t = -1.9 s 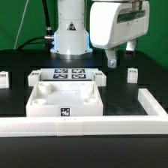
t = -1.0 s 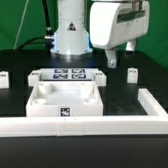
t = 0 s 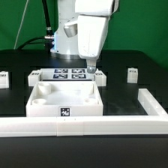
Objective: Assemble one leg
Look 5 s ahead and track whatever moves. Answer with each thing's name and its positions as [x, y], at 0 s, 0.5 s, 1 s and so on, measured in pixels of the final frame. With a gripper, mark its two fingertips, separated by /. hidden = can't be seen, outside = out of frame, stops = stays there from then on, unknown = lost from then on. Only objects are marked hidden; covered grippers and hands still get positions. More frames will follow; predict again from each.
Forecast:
white square tabletop: [65, 99] [65, 99] [65, 99] [65, 99] [69, 100] [74, 101] [79, 102] [97, 104] [112, 105] [114, 106] [114, 106]
gripper: [92, 71]/[95, 62] [80, 79]/[80, 69] [68, 85]/[69, 74] [69, 94]/[70, 82] [69, 91]/[70, 84] [69, 88]/[69, 87] [73, 88]/[73, 87] [96, 91]/[95, 89] [111, 92]/[110, 91] [111, 94]/[109, 89] [111, 98]/[108, 86]

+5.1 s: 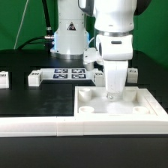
gripper: [111, 98]/[108, 85] [111, 80]/[112, 70] [111, 76]/[115, 67] [108, 72]/[125, 67] [118, 69]/[140, 69] [122, 70]/[144, 71] [120, 70]/[142, 70] [123, 69]/[144, 69] [123, 73]/[144, 73] [124, 73]/[144, 74] [129, 74]/[138, 74]

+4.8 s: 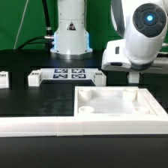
white table leg with tags: [134, 75] [133, 74] [133, 65] [134, 61] [129, 60] [126, 60] [119, 60] [126, 59] [134, 62] [138, 67] [141, 73]
gripper: [129, 74]/[138, 74] [129, 74]/[138, 74] [128, 58]/[138, 58] [130, 59]/[140, 59] [119, 57]/[130, 56] [120, 59]/[131, 58] [110, 58]/[121, 57] [118, 58]/[130, 56] [127, 60]/[139, 59] [129, 64]/[142, 63] [132, 71]/[146, 69]

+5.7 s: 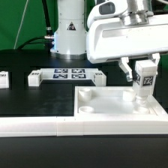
white table leg with tags: [144, 81] [143, 88] [143, 90] [142, 94] stops
gripper: [135, 80]/[149, 78] [134, 85]/[147, 84] [134, 88]/[148, 86] [133, 93]/[146, 91] [128, 94]/[150, 91] [124, 93]/[154, 90] [126, 87]/[155, 83] [126, 89]/[156, 82] [129, 89]/[154, 82] [134, 87]/[147, 84] [134, 87]/[149, 86]

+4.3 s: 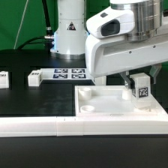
gripper: [133, 87]/[148, 84] [133, 87]/[148, 85] [135, 86]/[149, 88] [138, 85]/[149, 89] [132, 84]/[157, 90] [126, 88]/[159, 86] [130, 91]/[158, 84] [135, 90]/[148, 86] [134, 90]/[149, 88] [134, 89]/[147, 91] [136, 88]/[145, 92]

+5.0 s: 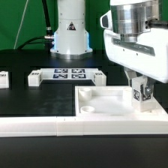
gripper: [136, 88]/[145, 92] [131, 86]/[157, 92] [127, 92]/[160, 90] [132, 93]/[157, 88] [136, 91]/[151, 89] [135, 90]/[148, 92] [139, 89]/[147, 93] [143, 89]/[146, 94] [139, 85]/[155, 95] [135, 87]/[166, 91] [128, 91]/[161, 89]

